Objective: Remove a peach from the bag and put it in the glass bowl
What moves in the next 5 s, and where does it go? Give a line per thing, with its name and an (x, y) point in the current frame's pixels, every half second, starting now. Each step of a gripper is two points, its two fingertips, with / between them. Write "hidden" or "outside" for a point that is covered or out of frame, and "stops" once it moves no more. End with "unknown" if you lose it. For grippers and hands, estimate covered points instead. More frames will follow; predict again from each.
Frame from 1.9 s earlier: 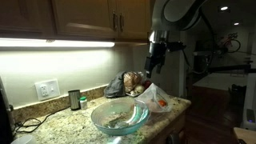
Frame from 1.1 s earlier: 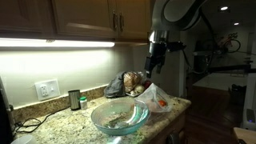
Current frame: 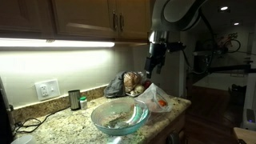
gripper: (158, 73)/(149, 78) (158, 76)/(150, 80) (159, 76)/(151, 81) (162, 77)/(153, 82) (163, 79)/(155, 84) (165, 81)/(156, 85) (166, 80)/(157, 85) (164, 83)/(155, 87) stops

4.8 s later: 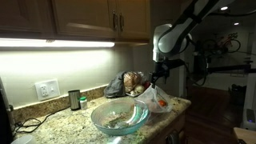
gripper: (163, 83)/(154, 88) (166, 84)/(156, 89) (167, 85)/(158, 90) (170, 86)/(160, 91) (171, 87)/(161, 92) (170, 88)/(160, 93) (167, 89)/(158, 94) (166, 89)/(156, 94) (166, 89)/(156, 94) (166, 90)/(156, 95) (164, 94)/(155, 99)

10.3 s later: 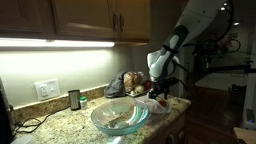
gripper: (166, 99)/(156, 104) (165, 100)/(155, 105) (164, 102)/(157, 106) (164, 102)/(157, 106) (164, 102)/(157, 106) (164, 102)/(157, 106) (163, 102)/(156, 106) (161, 99)/(154, 102) (160, 96)/(155, 98) (163, 95)/(154, 99) (164, 96)/(154, 100)

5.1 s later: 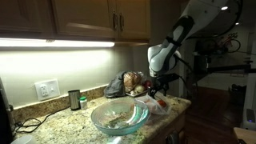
gripper: (164, 96)/(154, 100) (165, 96)/(155, 101) (166, 97)/(156, 101) (167, 98)/(157, 102) (167, 99)/(157, 103) (167, 99)/(157, 103) (167, 100)/(157, 104) (166, 100)/(156, 104) (165, 100)/(156, 104) stops

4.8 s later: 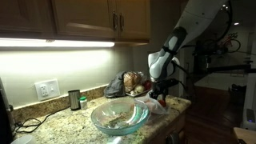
orange-red peach: (161, 104) (161, 104) (161, 104) (161, 104) (160, 103) (159, 103) (159, 102) (158, 102) (157, 101) stops
gripper: (164, 101)/(157, 104) (163, 101)/(156, 104) (163, 101)/(156, 104) (163, 101)/(156, 104) (162, 100)/(155, 104) (162, 100)/(155, 103) (161, 100)/(154, 103) (161, 99)/(153, 102) (159, 99)/(152, 102) stops

